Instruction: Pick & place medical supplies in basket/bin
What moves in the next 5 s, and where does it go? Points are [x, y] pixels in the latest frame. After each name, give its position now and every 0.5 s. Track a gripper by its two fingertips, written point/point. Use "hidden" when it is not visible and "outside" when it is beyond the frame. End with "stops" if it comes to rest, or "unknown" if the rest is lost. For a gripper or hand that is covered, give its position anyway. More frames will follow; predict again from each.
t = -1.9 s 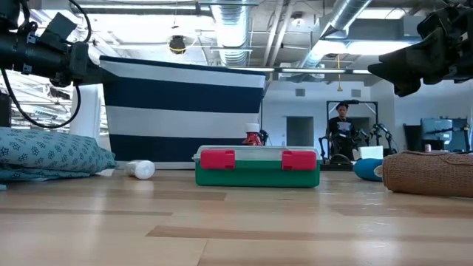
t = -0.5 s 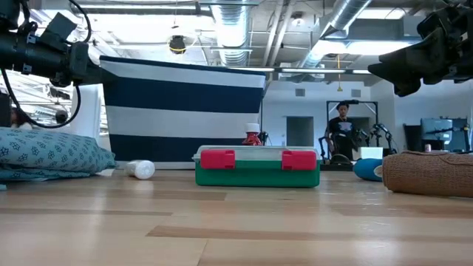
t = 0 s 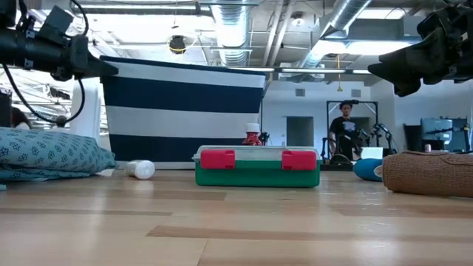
small white bottle: [140, 169] [140, 169] [140, 169] [140, 169] [140, 169] [140, 169] [140, 169] [139, 169] [161, 152] [200, 38] hidden
robot's left gripper: [119, 69]/[119, 69] [121, 25]/[121, 25] [132, 31]/[132, 29] [147, 37]/[146, 33] [168, 32]/[168, 33] [158, 85]/[154, 85] [151, 125]/[144, 126] [148, 168]/[137, 177] [167, 163]/[164, 166] [218, 26]/[221, 28] [193, 58]/[196, 60]
robot's right gripper: [378, 62]/[368, 71] [378, 62]/[368, 71] [378, 61]/[369, 71] [377, 50]/[368, 61] [374, 62]/[367, 74] stops

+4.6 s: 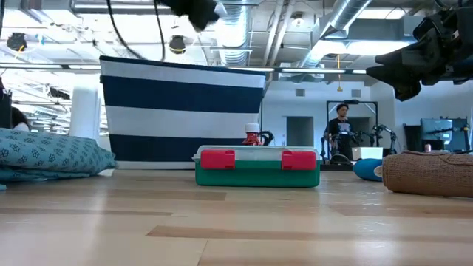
red bottle with white cap: [252, 148] [252, 148] [252, 148] [252, 148] [252, 148] [252, 148] [252, 148] [252, 148] [252, 148] [252, 148] [243, 132]
robot's left gripper: [212, 15]/[216, 17] [197, 68]/[199, 69] [193, 91]/[197, 93] [196, 84]/[204, 87] [224, 21]/[232, 22] [225, 12]/[234, 14] outside outside outside stops
robot's right gripper: [374, 62]/[367, 73] [374, 63]/[366, 73] [377, 45]/[368, 59] [377, 34]/[368, 44] outside/[376, 10] outside/[323, 7] [279, 55]/[284, 59] [247, 99]/[256, 102] [232, 123]/[243, 123] [237, 142]/[249, 141] [238, 143]/[243, 143]

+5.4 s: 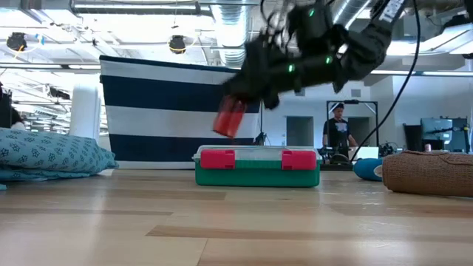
navy and white striped fabric bin: [183, 114] [181, 114] [179, 114] [176, 114] [172, 114] stops
robot's left gripper: outside outside outside outside outside outside [170, 20]/[175, 17] [176, 10]/[183, 6] [176, 9]/[183, 6] [174, 10]/[181, 8] [173, 11]/[180, 9]
robot's right gripper: [213, 89]/[217, 93] outside [229, 52]/[232, 54] [211, 76]/[217, 79] [210, 51]/[217, 52] [275, 31]/[277, 29] [320, 55]/[320, 56] [384, 105]/[378, 103] [379, 144]/[383, 140] [368, 151]/[380, 148] [368, 151]/[380, 148]

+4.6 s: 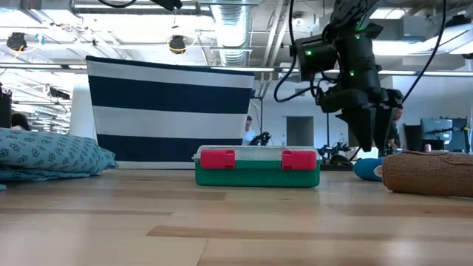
blue bandage roll: [372, 169] [372, 169] [371, 170] [371, 170] [363, 170] [346, 169] [335, 164] [336, 166] [339, 168] [348, 164] [339, 167]
robot's left gripper: [173, 11]/[180, 9] [173, 11]/[180, 9] [173, 11]/[180, 9] [173, 11]/[180, 9] [173, 11]/[180, 9] [174, 11]/[180, 9] [174, 11]/[180, 9] [174, 11]/[180, 9] [172, 18]/[178, 18] [172, 22]/[178, 23] [173, 22]/[178, 23]
robot's right gripper: [369, 151]/[381, 148] [368, 151]/[380, 148] [371, 169]/[385, 165] [364, 169]/[378, 166] [363, 169]/[370, 167] [334, 156]/[334, 156] [341, 145]/[342, 145] [337, 147]/[339, 144] [342, 172]/[341, 164] [343, 153]/[342, 150] [355, 175]/[345, 169]

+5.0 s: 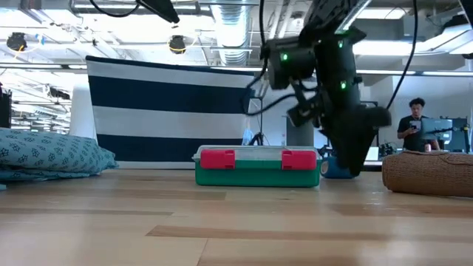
blue bandage roll: [339, 167] [339, 167] [339, 167] [333, 166] [334, 166] [337, 166] [327, 147] [273, 69] [220, 24] hidden hidden
robot's left gripper: [173, 22]/[178, 23] [174, 22]/[179, 22] [175, 22]/[180, 21] [176, 22]/[180, 21] [176, 22]/[180, 21] [176, 22]/[180, 21] [176, 22]/[180, 21] [175, 22]/[180, 21] [167, 47]/[172, 48] [161, 58]/[166, 59] [161, 56]/[166, 59]
robot's right gripper: [355, 175]/[345, 169] [361, 168]/[350, 160] [346, 161]/[337, 152] [334, 166]/[327, 160] [335, 170]/[330, 164] [334, 175]/[330, 170] [324, 163]/[323, 160] [262, 58]/[264, 57] [208, 35]/[215, 37] [203, 73]/[212, 72] [215, 28]/[223, 28]

